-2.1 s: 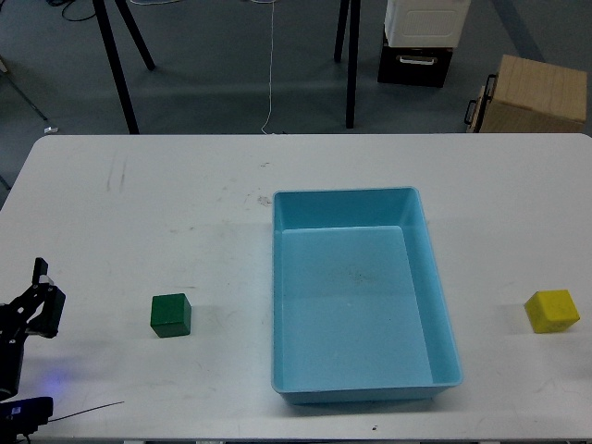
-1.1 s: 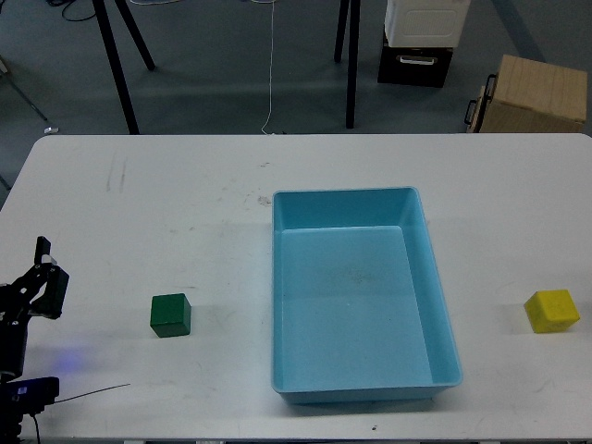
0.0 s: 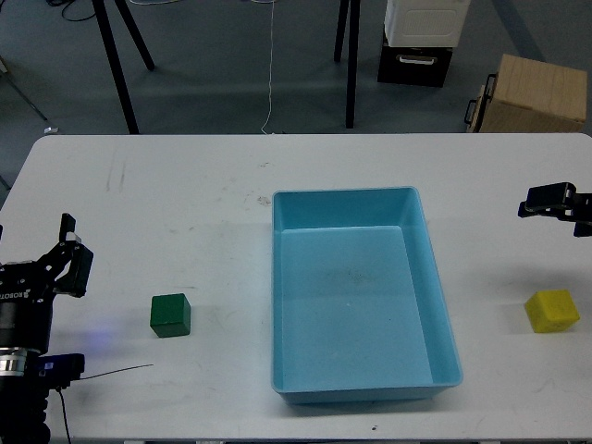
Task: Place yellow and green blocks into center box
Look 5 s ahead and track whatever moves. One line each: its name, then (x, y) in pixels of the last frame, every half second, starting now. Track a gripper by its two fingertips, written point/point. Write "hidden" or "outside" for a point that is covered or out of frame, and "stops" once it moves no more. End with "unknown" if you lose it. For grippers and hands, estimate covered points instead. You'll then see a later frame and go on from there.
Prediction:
yellow block: (552, 312) (552, 312) (552, 312) (549, 310) (468, 184) (356, 232) (340, 291) (346, 314) stops
robot's left gripper: (2, 223)/(71, 218) (10, 223)/(77, 219) (20, 225)/(87, 221) (21, 225)/(88, 221) (22, 225)/(88, 221) (25, 227)/(90, 222) (26, 224)/(92, 220) (39, 222)/(104, 219) (37, 218)/(102, 216) (39, 215)/(103, 213) (33, 211)/(98, 208)
robot's right gripper: (518, 201)/(566, 225) (510, 271)/(565, 275) (522, 306)/(577, 305) (542, 317)/(542, 317) (502, 187)/(503, 187) (340, 239)/(341, 239) (324, 315)/(360, 285) (319, 232)/(366, 210) outside/(465, 12) outside outside

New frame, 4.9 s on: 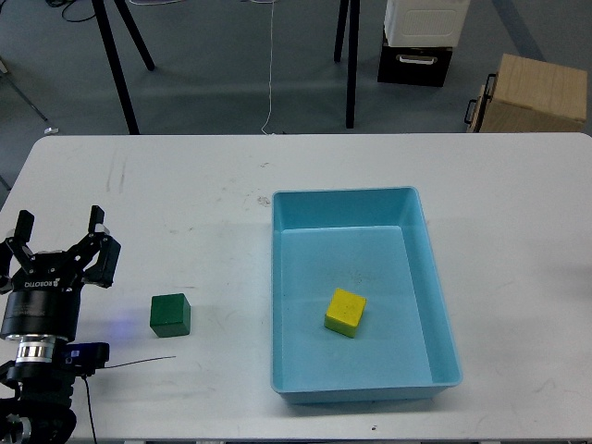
green block: (171, 315) (171, 315) (171, 315) (171, 315) (171, 315) (171, 315) (171, 315) (171, 315) (189, 304) (247, 266) (304, 229)
robot's left gripper: (34, 211)/(99, 209) (26, 203)/(93, 199) outside/(22, 157) outside (209, 17)/(209, 88) (227, 282)/(180, 267) (194, 316)/(147, 301) (191, 315)/(145, 301) (185, 316)/(144, 304) (164, 319)/(164, 319) (290, 215)/(290, 215)
robot's right gripper: outside outside/(587, 233) outside/(590, 241) outside/(590, 234) outside/(569, 255) outside/(574, 255) outside/(575, 257) outside/(574, 258) outside/(574, 260) outside/(578, 264) outside/(579, 266)

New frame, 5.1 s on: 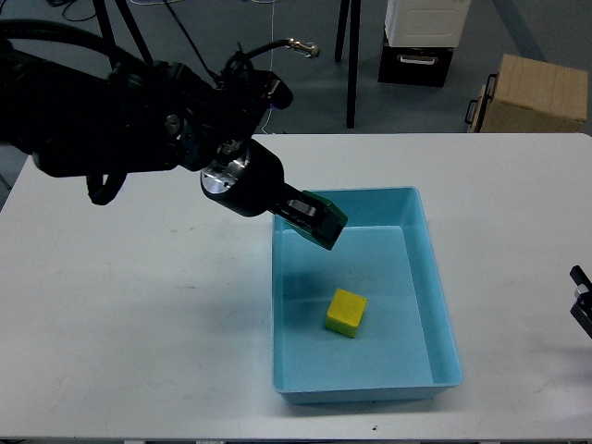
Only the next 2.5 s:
green block: (317, 220) (328, 267) (324, 369) stops
robot's left gripper: (343, 239)/(343, 239) (349, 280)/(311, 258) (386, 263)/(343, 242) outside/(426, 39) outside outside/(48, 81)
robot's right gripper: outside/(579, 267) outside/(584, 267) outside/(584, 266) outside/(580, 251) outside/(588, 235) outside/(583, 225)

